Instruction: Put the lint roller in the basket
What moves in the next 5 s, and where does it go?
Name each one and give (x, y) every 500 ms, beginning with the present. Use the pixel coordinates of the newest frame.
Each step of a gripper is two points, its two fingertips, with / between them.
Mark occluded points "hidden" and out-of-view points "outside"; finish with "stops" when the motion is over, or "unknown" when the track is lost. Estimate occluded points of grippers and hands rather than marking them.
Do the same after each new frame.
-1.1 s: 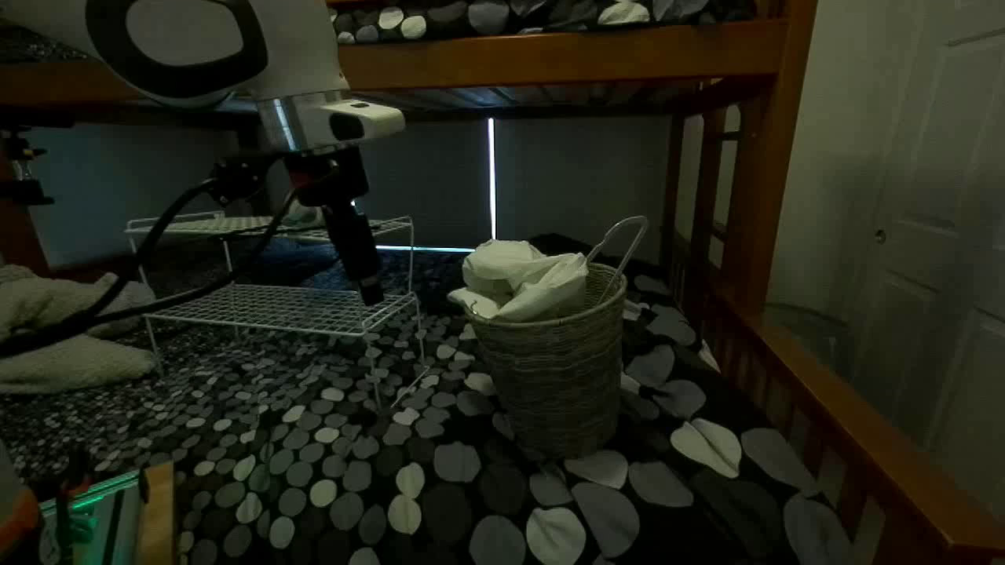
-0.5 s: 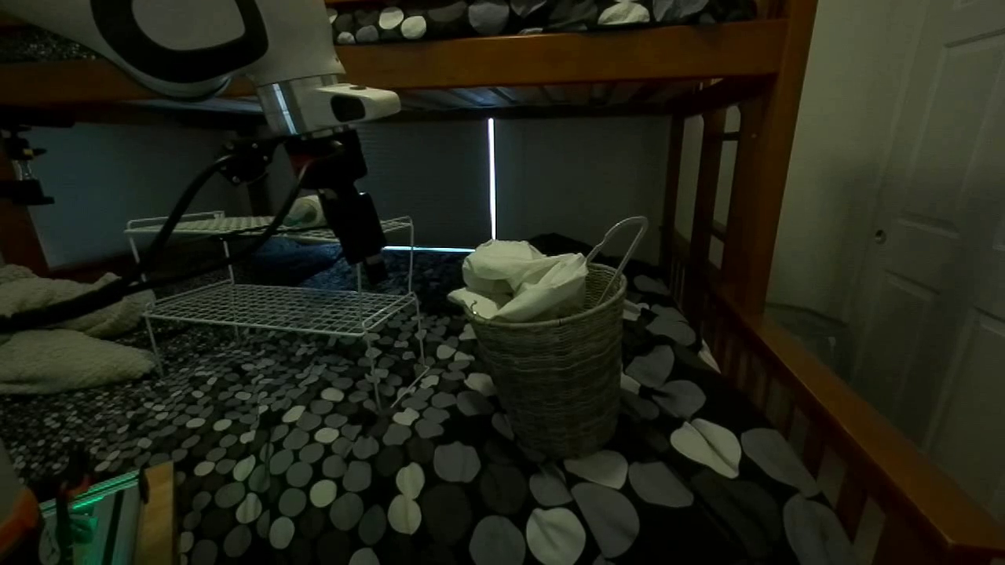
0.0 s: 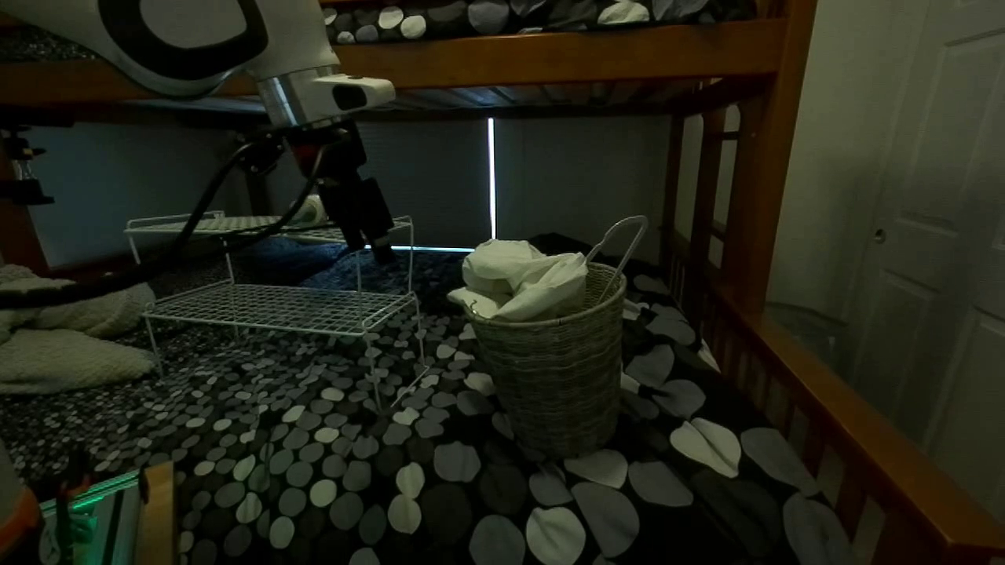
lint roller: (301, 213) (301, 213) (301, 213) (301, 213) (301, 213) (301, 213) (301, 213) (301, 212) (297, 211) (290, 203) (290, 191)
gripper: (388, 263)/(361, 251) (352, 170)/(313, 173) (347, 177)/(303, 175) (343, 187)/(300, 185) (332, 191)/(287, 187) (320, 197)/(277, 191) (316, 203)/(274, 203) (340, 211)/(296, 216) (321, 219)/(295, 219) (317, 215)/(293, 214) (309, 197)/(284, 197)

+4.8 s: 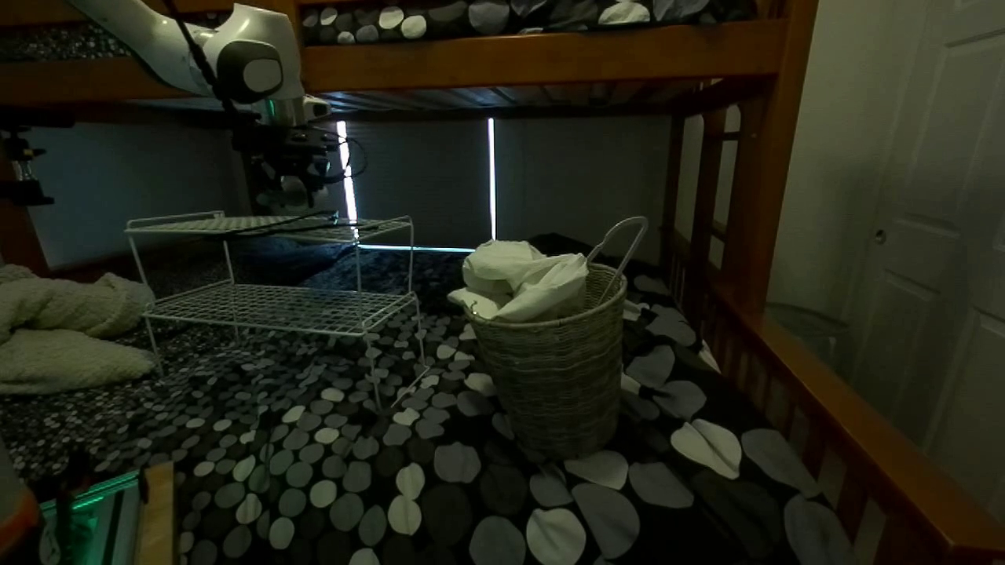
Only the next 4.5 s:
lint roller: (284, 196) (298, 183) (312, 169) (377, 156) (441, 166) (485, 218) (513, 259) (531, 300) (534, 314) (531, 306)
white cloth: (520, 282) (520, 282) (520, 282) (520, 282) (520, 282) (520, 282) (519, 287) (522, 300) (529, 311) (534, 312)
gripper: (313, 204)/(288, 204) (314, 192)/(289, 191) (324, 185)/(299, 183) (391, 174)/(367, 166) (448, 189)/(424, 175) (491, 236)/(470, 218) (521, 272)/(502, 253) (523, 316)/(509, 296) (545, 322)/(515, 286) (483, 234)/(444, 207)

